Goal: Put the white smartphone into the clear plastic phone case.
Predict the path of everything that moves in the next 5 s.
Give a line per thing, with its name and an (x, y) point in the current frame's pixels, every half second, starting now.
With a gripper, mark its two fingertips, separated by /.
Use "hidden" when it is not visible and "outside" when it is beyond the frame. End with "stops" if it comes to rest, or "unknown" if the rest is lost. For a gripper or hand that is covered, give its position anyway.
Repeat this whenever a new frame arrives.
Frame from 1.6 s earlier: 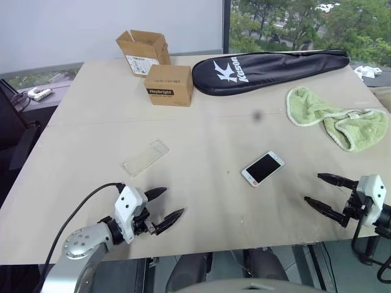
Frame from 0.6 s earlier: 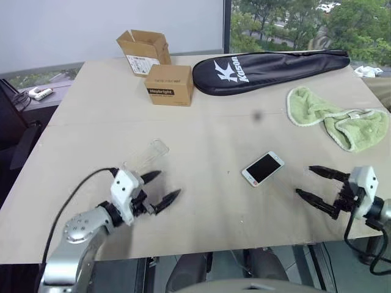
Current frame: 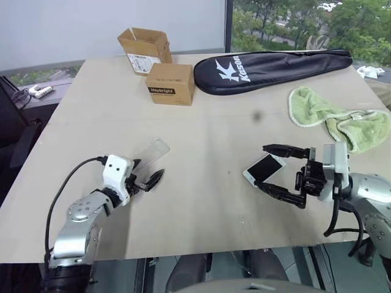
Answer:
clear plastic phone case: (147, 157) (144, 159) (141, 161) (175, 172) (209, 184) (211, 186) (209, 186) (212, 185) (217, 186) (215, 186) (213, 186)
left gripper: (141, 159)/(165, 169) (144, 161)/(158, 167) (147, 164)/(152, 165) (181, 177)/(184, 180) (212, 190)/(215, 198) (209, 181)/(214, 205) (189, 165)/(200, 193) (182, 170)/(196, 197) (186, 169)/(199, 196) (190, 170)/(201, 198) (188, 165)/(200, 194)
right gripper: (262, 148)/(254, 182) (265, 151)/(255, 183) (268, 154)/(257, 184) (277, 158)/(265, 186) (286, 161)/(273, 188) (282, 155)/(276, 182) (261, 149)/(266, 174) (261, 149)/(267, 173) (273, 156)/(278, 180) (273, 160)/(277, 181) (268, 162)/(272, 183)

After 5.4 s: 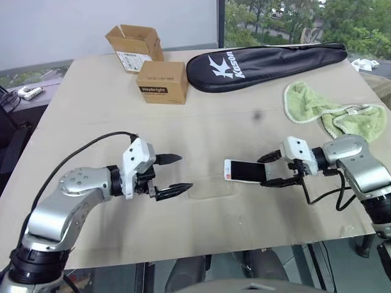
clear plastic phone case: (210, 187) (211, 187) (211, 188) (210, 189) (210, 189) (211, 189) (211, 188) (211, 188) (224, 187) (241, 186) (246, 184)
white smartphone: (248, 172) (235, 181) (229, 181) (227, 183) (228, 185) (229, 185) (229, 185) (230, 185) (236, 185) (244, 186) (247, 184)
left gripper: (182, 157)/(194, 184) (189, 170)/(191, 175) (204, 179)/(205, 182) (211, 183)/(211, 185) (213, 184)/(214, 187) (210, 185)/(211, 187) (199, 184)/(200, 186) (187, 182)/(188, 185) (197, 183)/(197, 185) (216, 182)/(216, 184) (221, 181)/(222, 183)
right gripper: (257, 161)/(260, 184) (243, 168)/(247, 190) (237, 169)/(241, 190) (235, 171)/(240, 192) (236, 172)/(241, 194) (241, 172)/(246, 193) (252, 174)/(255, 186) (263, 176)/(264, 180) (263, 179)/(264, 182) (264, 180)/(264, 183) (268, 178)/(268, 181)

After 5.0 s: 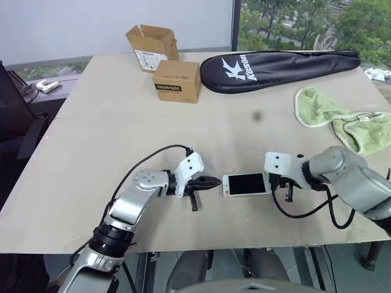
clear plastic phone case: (246, 184) (243, 185) (242, 185) (243, 186) (244, 188) (244, 189) (244, 189) (244, 189) (247, 190) stops
white smartphone: (247, 184) (243, 184) (242, 184) (243, 185) (244, 187) (244, 189) (244, 189) (244, 188) (247, 190) stops
left gripper: (221, 181)/(222, 183) (217, 165)/(218, 167) (237, 184)/(238, 186) (237, 186)/(238, 188) (235, 188)/(235, 190) (233, 190)/(233, 192) (231, 190)/(232, 192) (230, 190)/(230, 192) (233, 188)/(233, 190) (236, 185)/(236, 187) (235, 184)/(235, 186)
right gripper: (268, 178)/(268, 181) (270, 161)/(270, 164) (255, 169)/(255, 171) (250, 178)/(250, 181) (253, 179)/(253, 182) (255, 180)/(255, 183) (255, 180)/(255, 183) (255, 179)/(255, 182) (263, 183)/(263, 185) (270, 186)/(270, 189) (270, 188)/(270, 190)

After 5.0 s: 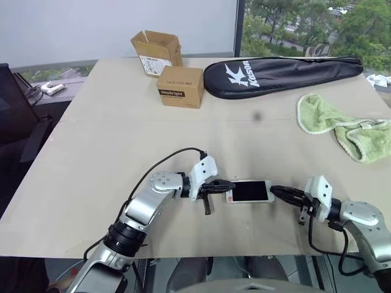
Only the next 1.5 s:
left gripper: (235, 184)/(235, 186) (232, 186)/(232, 188) (218, 175)/(221, 179) (199, 158)/(205, 167)
right gripper: (270, 188)/(270, 190) (265, 192)/(265, 194) (276, 185)/(273, 193) (293, 179)/(285, 195)

